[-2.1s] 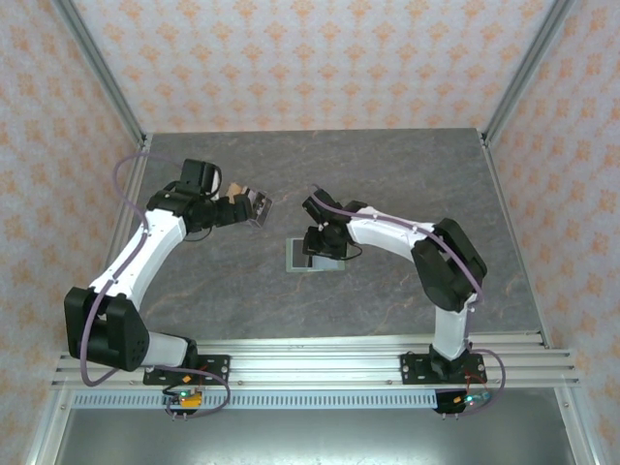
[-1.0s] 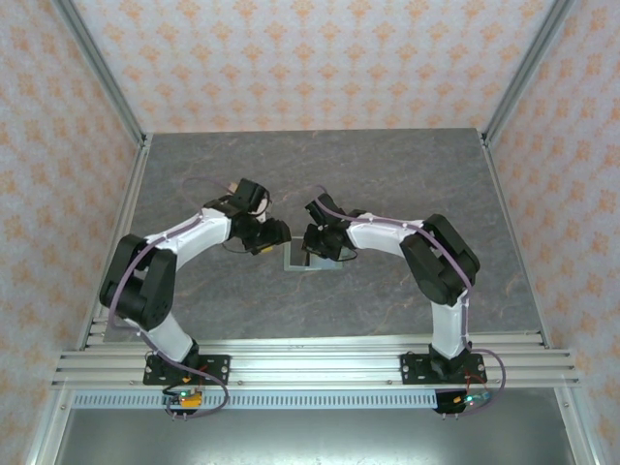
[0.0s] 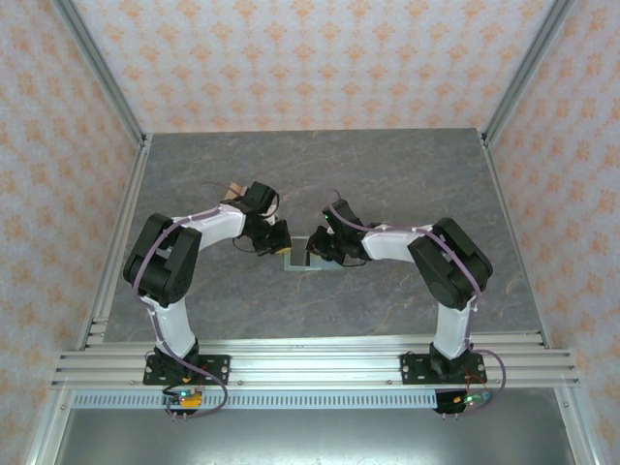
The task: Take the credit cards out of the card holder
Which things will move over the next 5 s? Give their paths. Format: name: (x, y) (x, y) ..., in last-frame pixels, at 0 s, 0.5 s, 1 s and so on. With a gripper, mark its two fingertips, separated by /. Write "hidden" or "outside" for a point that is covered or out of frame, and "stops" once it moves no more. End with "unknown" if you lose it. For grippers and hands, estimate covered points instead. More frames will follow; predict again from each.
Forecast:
black credit card: (300, 253) (300, 253) (300, 253) (302, 252) (305, 252) (306, 253) (306, 252) (312, 249) (324, 235) (315, 201) (310, 188)
robot's left gripper: (289, 249)/(289, 248) (289, 249)/(289, 249) (289, 249)/(289, 249) (288, 249)/(289, 249) (287, 249)/(289, 249) (294, 246)/(294, 246) (295, 250)/(295, 250) (293, 249)/(297, 248) (286, 227)/(304, 220) (295, 203)/(306, 191) (301, 188)/(305, 183)
robot's right gripper: (309, 248)/(313, 250) (309, 249)/(312, 251) (308, 249)/(311, 251) (312, 249)/(312, 249) (316, 248)/(316, 248) (316, 250)/(317, 250) (311, 248)/(317, 252) (319, 247)/(319, 247) (332, 230)/(332, 230) (325, 197)/(325, 197) (320, 186)/(320, 186)

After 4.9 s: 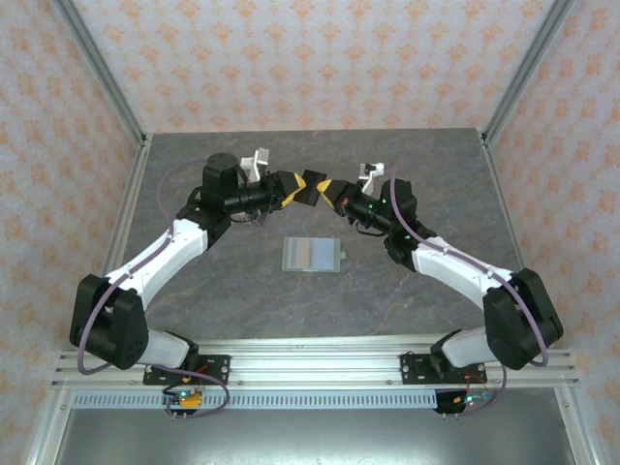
black credit card: (310, 188) (309, 186) (294, 186) (252, 183) (258, 198) (259, 204) stops
robot's left gripper: (301, 189)/(305, 184) (303, 186)/(304, 185) (289, 186)/(289, 186) (248, 185)/(249, 185) (252, 195)/(252, 195) (252, 197)/(252, 197) (253, 197)/(255, 197) (241, 187)/(260, 188) (207, 202)/(241, 193) (213, 214)/(245, 201) (228, 221)/(257, 208)
robot's right gripper: (320, 187)/(320, 187) (318, 186)/(318, 186) (322, 192)/(337, 208) (334, 210)/(360, 225) (334, 212)/(361, 227) (334, 213)/(361, 229) (334, 214)/(360, 230) (334, 216)/(362, 231) (298, 239)/(320, 242) (304, 251)/(320, 252) (310, 254)/(323, 254)

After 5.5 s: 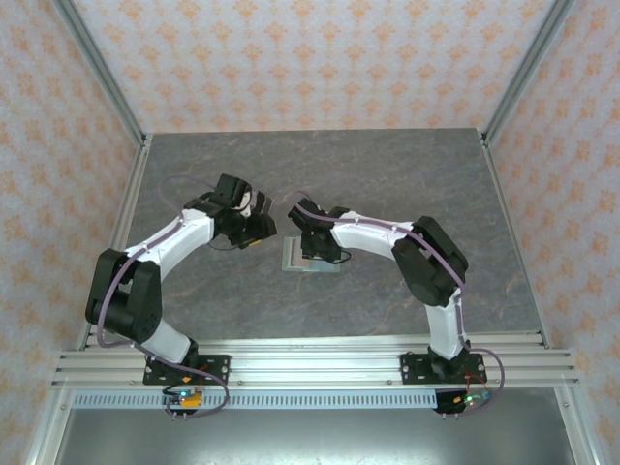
robot's left gripper: (260, 240)/(274, 234) (284, 257)/(292, 253) (290, 259)/(298, 256) (292, 259)/(300, 256) (307, 252)/(314, 248) (328, 249)/(339, 244) (307, 240)/(317, 236) (275, 245)/(286, 239) (287, 253)/(295, 249) (293, 259)/(302, 255) (295, 260)/(303, 256)
robot's right gripper: (312, 253)/(323, 254) (312, 252)/(324, 254) (312, 252)/(323, 254) (312, 250)/(322, 253) (321, 242)/(334, 247) (347, 236)/(361, 242) (335, 236)/(349, 242) (311, 249)/(323, 250) stops

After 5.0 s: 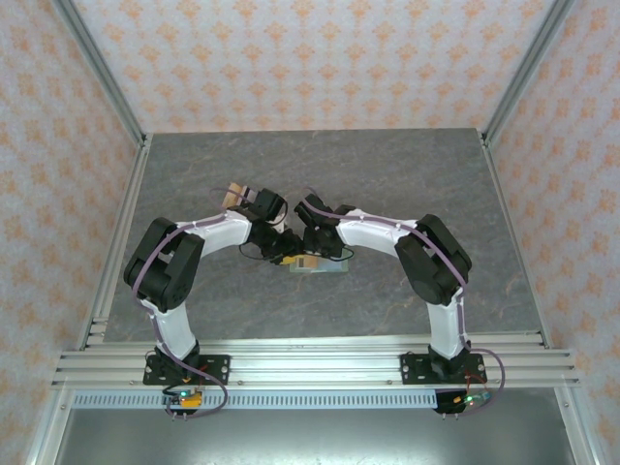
robot's left gripper: (295, 260)/(303, 256) (298, 260)/(305, 256) (301, 255)/(307, 252) (302, 254)/(309, 251) (305, 250)/(308, 248) (294, 248)/(295, 247) (306, 248)/(319, 244) (296, 243)/(309, 237) (290, 250)/(299, 245) (298, 254)/(305, 250) (302, 256)/(309, 251)
robot's right gripper: (315, 250)/(319, 251) (316, 250)/(320, 251) (316, 249)/(320, 251) (317, 249)/(320, 251) (317, 249)/(321, 251) (324, 236)/(334, 240) (334, 234)/(345, 239) (334, 234)/(342, 238) (318, 248)/(324, 249) (325, 252)/(328, 253) (325, 252)/(328, 253)

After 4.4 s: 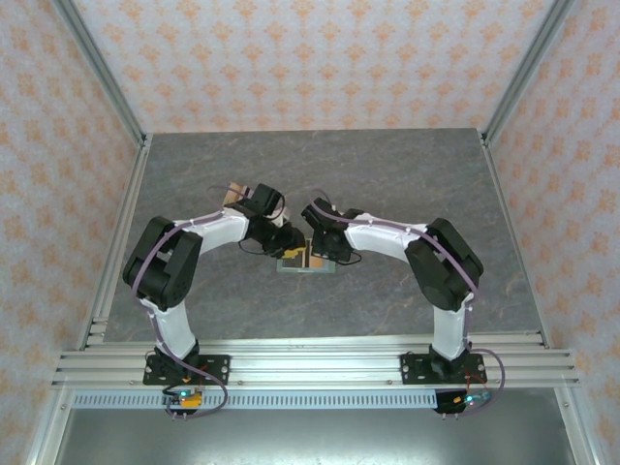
gold credit card: (313, 254) (313, 254) (313, 254) (313, 253) (313, 252) (313, 250) (294, 241) (303, 210) (301, 191) stops
robot's left gripper: (297, 253)/(304, 249) (301, 256)/(308, 252) (304, 254)/(310, 250) (304, 254)/(310, 251) (306, 253)/(309, 251) (306, 249)/(306, 249) (289, 239)/(289, 239) (296, 210)/(296, 210) (293, 191)/(294, 189) (296, 190)/(298, 184) (296, 190)/(296, 190)
robot's right gripper: (325, 252)/(328, 252) (325, 252)/(328, 253) (325, 252)/(328, 253) (324, 252)/(326, 253) (324, 252)/(326, 253) (324, 252)/(326, 252) (314, 237)/(329, 243) (309, 203)/(317, 214) (306, 187)/(306, 189) (308, 180)/(308, 181) (309, 182)/(312, 192)

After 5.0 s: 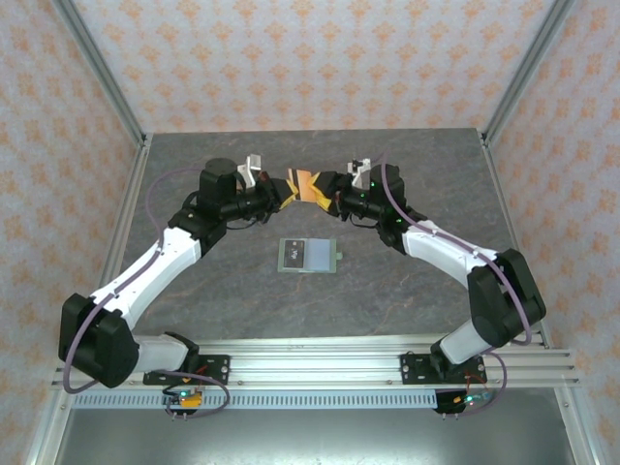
gold credit card: (302, 186) (265, 189) hidden hidden hidden (231, 197) stops
robot's left gripper: (296, 190)/(296, 190) (251, 194)/(251, 194) (220, 190)/(220, 190) (231, 189)/(231, 189) (235, 191)/(235, 191) (232, 193)/(232, 193) (228, 195)/(235, 197) (213, 177)/(230, 177) (209, 227)/(238, 219) (222, 239)/(253, 228) (255, 246)/(280, 240)
robot's right gripper: (309, 183)/(312, 192) (321, 202)/(339, 220) (323, 206)/(344, 225) (323, 206)/(344, 225) (323, 206)/(344, 225) (323, 204)/(344, 224) (322, 205)/(343, 224) (318, 208)/(340, 226) (296, 242)/(314, 247) (297, 241)/(306, 245) (302, 247)/(307, 249)

